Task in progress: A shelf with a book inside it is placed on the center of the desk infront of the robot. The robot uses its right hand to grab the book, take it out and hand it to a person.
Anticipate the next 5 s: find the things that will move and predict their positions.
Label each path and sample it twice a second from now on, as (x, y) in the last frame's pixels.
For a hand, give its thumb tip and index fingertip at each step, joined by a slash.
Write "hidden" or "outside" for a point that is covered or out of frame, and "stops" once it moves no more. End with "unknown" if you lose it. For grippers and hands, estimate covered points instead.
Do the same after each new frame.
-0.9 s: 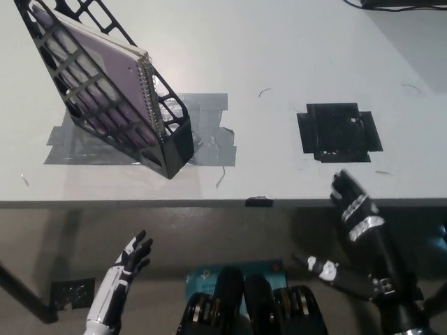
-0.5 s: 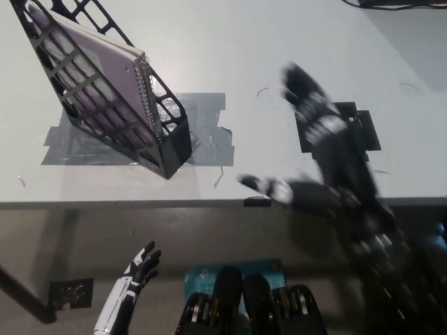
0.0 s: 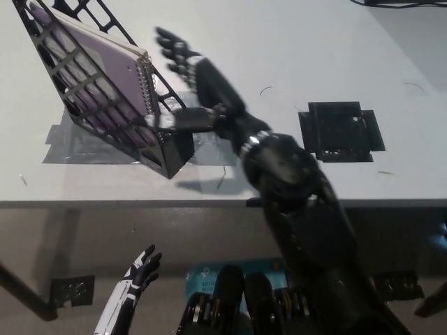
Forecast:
purple spiral notebook: (104, 83) (104, 83) (104, 83) (102, 83) (103, 83) (105, 82) (105, 84) (114, 79) (127, 54) (165, 3) (293, 0)
left robot hand: (153, 246)/(161, 255) (154, 246)/(161, 254) (155, 241)/(162, 250) (155, 237)/(162, 246) (154, 235)/(161, 245) (155, 233)/(162, 242) stops
right robot hand: (131, 121)/(156, 29) (105, 127)/(134, 54) (98, 126)/(129, 61) (93, 119)/(127, 58) (98, 122)/(129, 64) (100, 119)/(132, 65) (99, 113)/(133, 70) (107, 98)/(143, 62) (126, 59)/(167, 33) (187, 0)/(223, 0) (332, 0)/(342, 0)

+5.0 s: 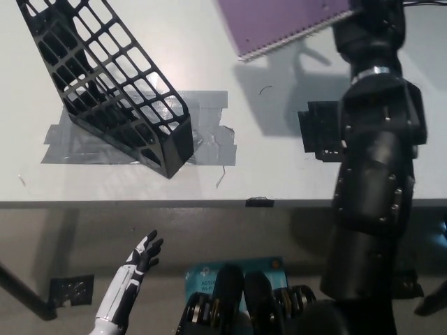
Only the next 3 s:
purple spiral notebook: (293, 0) (297, 57) (272, 68) (304, 11) hidden hidden hidden
right robot hand: (332, 0)/(342, 0) (325, 47)/(325, 45) (289, 84)/(291, 78) (286, 89)/(292, 91) (311, 73)/(324, 56) (359, 128)/(383, 69) (322, 243)/(352, 174)
human hand: outside (286, 3)/(274, 6) (263, 39)/(249, 37) outside outside outside outside

